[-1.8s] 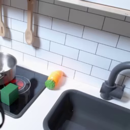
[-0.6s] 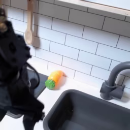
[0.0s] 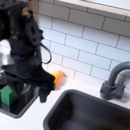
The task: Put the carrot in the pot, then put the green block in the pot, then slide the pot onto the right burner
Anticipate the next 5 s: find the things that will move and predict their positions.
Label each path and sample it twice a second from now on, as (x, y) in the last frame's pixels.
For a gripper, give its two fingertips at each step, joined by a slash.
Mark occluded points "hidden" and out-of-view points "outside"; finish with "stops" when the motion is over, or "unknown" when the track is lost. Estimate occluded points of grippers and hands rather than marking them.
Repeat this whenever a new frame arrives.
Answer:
gripper: (23, 92)/(44, 97) (34, 80)/(53, 84) (42, 72)/(59, 75) (45, 69)/(61, 73) (45, 69)/(61, 73) (44, 69)/(60, 72) (45, 72)/(59, 76) (44, 74)/(59, 78) (44, 77)/(58, 81) (47, 77)/(57, 80) (50, 76)/(59, 78)

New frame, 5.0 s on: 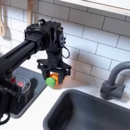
orange toy carrot: (54, 78) (53, 77) (53, 71) (44, 66) (34, 61) (23, 58) (11, 56) (4, 54) (1, 55) hidden hidden
gripper: (50, 76)/(59, 78) (48, 77)/(58, 79) (49, 70)/(59, 72) (42, 66)/(53, 67) (29, 61)/(40, 62) (19, 57)/(31, 58) (6, 55)/(18, 56) outside/(8, 54) outside/(4, 55) outside/(2, 57) outside

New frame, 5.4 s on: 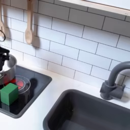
gripper: outside outside/(1, 69) outside outside/(8, 56) outside/(15, 64) outside/(13, 75) outside/(10, 83) outside/(10, 88) outside/(14, 89) (0, 84)/(17, 89) (5, 85)/(21, 89)

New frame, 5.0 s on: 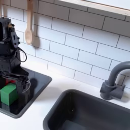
green block: (9, 94) (9, 94) (9, 94) (9, 95) (9, 92) (11, 83) (10, 71) (5, 64) (0, 62) hidden hidden
gripper: (5, 85)/(21, 89) (4, 88)/(20, 93) (3, 93)/(19, 97) (4, 94)/(19, 98) (8, 94)/(16, 96) (11, 83)/(19, 85) (10, 69)/(18, 70) (3, 60)/(12, 61) outside/(5, 60) outside/(2, 61) outside

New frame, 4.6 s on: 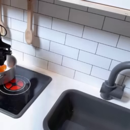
gripper: outside/(1, 61) outside outside outside outside outside outside/(12, 60) outside/(14, 64) (2, 65)/(17, 68) (2, 67)/(16, 70) (1, 71)/(15, 74)

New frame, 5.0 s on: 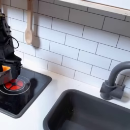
orange toy carrot: (4, 69) (3, 70) hidden hidden (2, 75) (7, 78) (14, 80) (18, 81) stops
green block: hidden hidden hidden hidden hidden (2, 76) (5, 77) (8, 77) stops
steel pot: (4, 68) (4, 68) (2, 69) (2, 69) (3, 72) (7, 76) (12, 77) (16, 77) stops
gripper: (1, 71)/(15, 74) (1, 73)/(15, 75) (6, 75)/(9, 75) (8, 75)/(8, 75) (13, 77)/(13, 77) (23, 81)/(24, 81) (31, 83)/(32, 83) (34, 84)/(35, 85) (30, 83)/(40, 86) (28, 83)/(43, 87) (28, 82)/(42, 86)

